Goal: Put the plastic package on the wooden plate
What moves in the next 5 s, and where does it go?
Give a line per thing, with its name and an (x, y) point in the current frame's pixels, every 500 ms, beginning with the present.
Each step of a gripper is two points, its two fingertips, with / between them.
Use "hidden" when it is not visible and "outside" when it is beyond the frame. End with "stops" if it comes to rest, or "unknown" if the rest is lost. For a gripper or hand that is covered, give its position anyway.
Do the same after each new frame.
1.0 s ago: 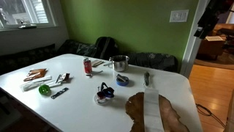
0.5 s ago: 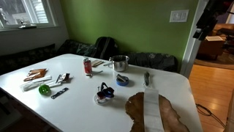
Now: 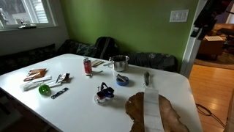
clear plastic package with dark contents: (147, 80) (147, 80) (147, 80) (147, 80) (147, 80) (147, 79) (147, 79) (148, 79) (159, 86) (169, 100) (167, 116)
gripper: (199, 40)/(193, 38) (175, 39)/(164, 35) (167, 51)/(156, 49) (167, 54)/(156, 52) (159, 73)/(147, 73) (152, 78)/(142, 78) (147, 79)/(143, 79) (145, 77)/(144, 77) (153, 86)/(152, 87) (160, 97)/(159, 98) (161, 93)/(155, 97)

